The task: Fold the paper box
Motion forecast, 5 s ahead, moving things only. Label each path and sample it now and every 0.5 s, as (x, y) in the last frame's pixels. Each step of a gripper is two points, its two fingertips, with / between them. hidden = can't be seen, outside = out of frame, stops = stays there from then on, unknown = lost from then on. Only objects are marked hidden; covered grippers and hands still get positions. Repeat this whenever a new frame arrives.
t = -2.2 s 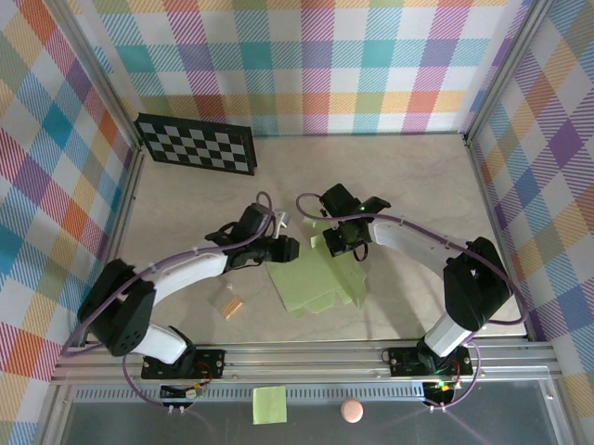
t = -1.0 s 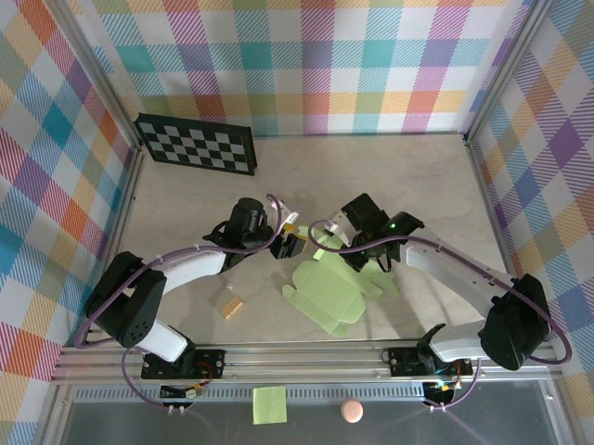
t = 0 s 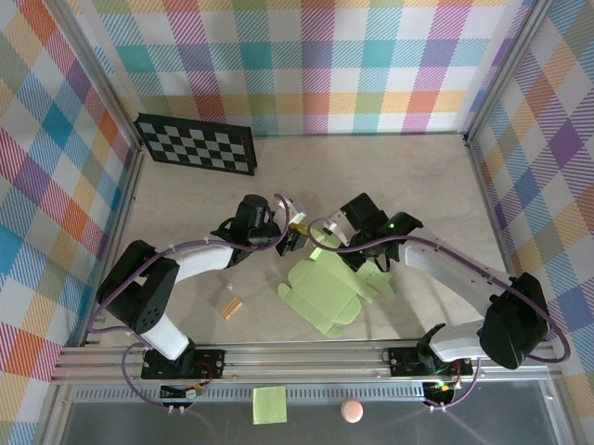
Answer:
light green paper box: (332, 282) (323, 278) (317, 275) stops
robot's left gripper: (304, 227)/(309, 234) (305, 237)/(307, 240) (305, 244)/(308, 248) stops
robot's right gripper: (345, 253)/(346, 252) (336, 249)/(337, 249) (334, 248)/(335, 248) (335, 248)/(336, 247) (335, 244)/(342, 239) (328, 228)/(335, 222) (312, 221)/(316, 218) (320, 220)/(323, 218) (316, 226)/(318, 224) (313, 228)/(318, 224) (334, 229)/(340, 226)

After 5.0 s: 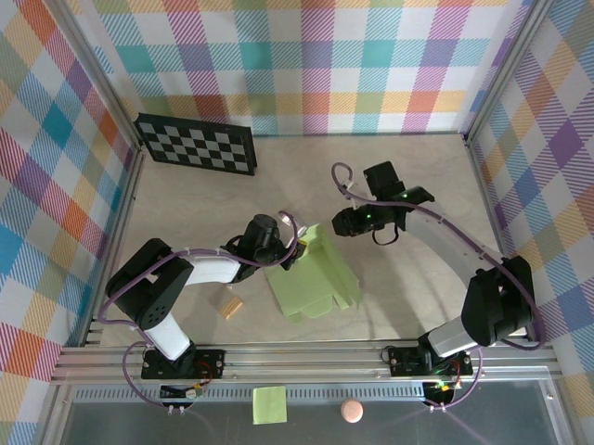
robot's left gripper: (305, 245)/(306, 245) (305, 245)/(306, 245) (305, 245)/(306, 245) (305, 246)/(307, 248) (307, 249)/(313, 257) (300, 258)/(309, 268) (308, 256)/(315, 265) (313, 252)/(320, 262) (310, 252)/(317, 262) (297, 238)/(304, 248) (302, 236)/(308, 248)
robot's right gripper: (334, 229)/(340, 227) (329, 242)/(335, 240) (327, 246)/(332, 245) stops

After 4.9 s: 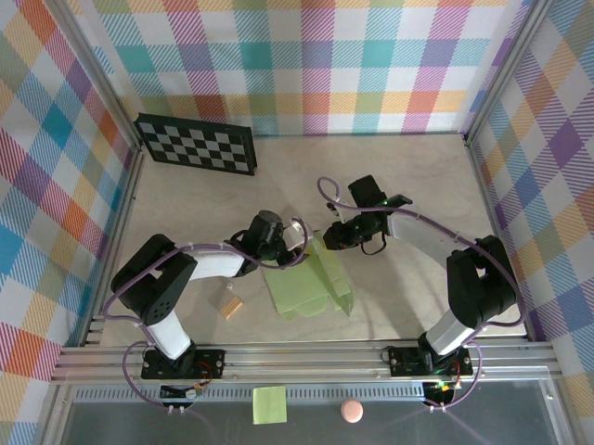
light green paper box: (309, 276) (309, 276) (309, 276) (310, 275) (313, 278) (313, 280) (314, 281) (315, 283) (314, 280) (314, 278) (302, 265)
robot's left gripper: (300, 237)/(307, 250) (306, 237)/(311, 248) (315, 237)/(316, 239) (315, 238)/(316, 239) (303, 236)/(310, 246) (288, 245)/(296, 255) (283, 248)/(292, 257) (282, 250)/(290, 259) (279, 249)/(288, 258) (239, 231)/(253, 234) (214, 238)/(229, 236)
robot's right gripper: (326, 247)/(329, 246) (326, 247)/(329, 246) (326, 246)/(329, 245) (326, 245)/(330, 244) (324, 245)/(332, 243) (308, 234)/(328, 225) (299, 247)/(318, 236) (302, 250)/(314, 241) (304, 250)/(314, 242) (293, 246)/(298, 234) (277, 244)/(278, 233)

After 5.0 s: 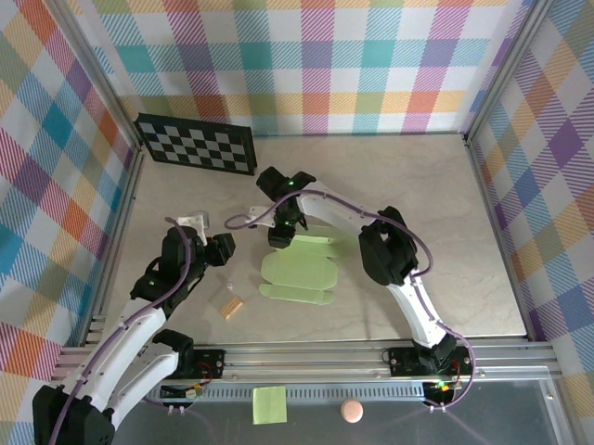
robot's left gripper: (214, 238)/(229, 237) (220, 247)/(236, 244) (225, 245)/(241, 242) (252, 231)/(264, 229) (270, 225)/(280, 223) (272, 233)/(277, 233) stops
robot's right gripper: (277, 245)/(277, 233) (275, 250)/(275, 238) (271, 239)/(277, 217) (307, 224)/(319, 218) (320, 228)/(329, 228) (319, 232)/(326, 232) (321, 230)/(333, 230) (324, 232)/(338, 232) (315, 233)/(326, 235) (317, 233)/(321, 234) (328, 235)/(339, 237)

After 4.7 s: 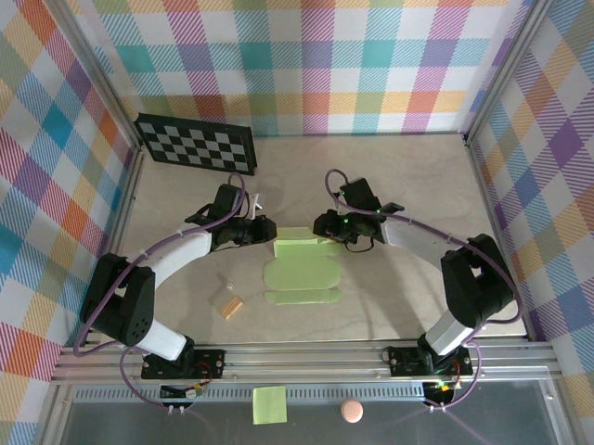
robot's right gripper: (316, 232)/(324, 235) (337, 240)/(349, 243) (334, 249)/(349, 254) (330, 248)/(341, 253) (329, 244)/(335, 247) (322, 247)/(328, 250) (316, 245)/(323, 250) (314, 247)/(321, 250) (319, 250)/(327, 253) (338, 249)/(349, 251) (341, 241)/(353, 240)

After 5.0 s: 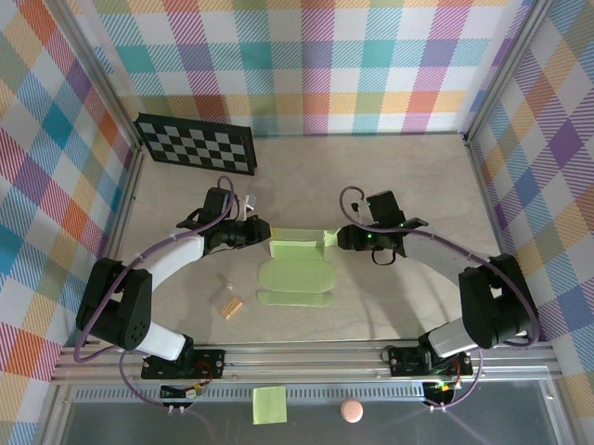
light green paper box: (298, 266) (297, 267) (295, 269) (300, 265) (305, 261) (308, 261) (308, 262) stops
robot's left gripper: (268, 234)/(271, 233) (268, 234)/(271, 233) (267, 234)/(271, 233) (264, 259)/(275, 256) (268, 263)/(280, 258) (271, 248)/(283, 243) (277, 243)/(283, 240) (279, 241)/(284, 239) stops
robot's right gripper: (341, 241)/(353, 240) (341, 248)/(345, 247) (339, 253)/(342, 253) (318, 230)/(321, 229) (303, 229)/(306, 228) (303, 230)/(306, 229) (304, 233)/(308, 232) (304, 239)/(308, 238) (306, 245)/(312, 245) (311, 227)/(323, 224) (323, 237)/(327, 222)

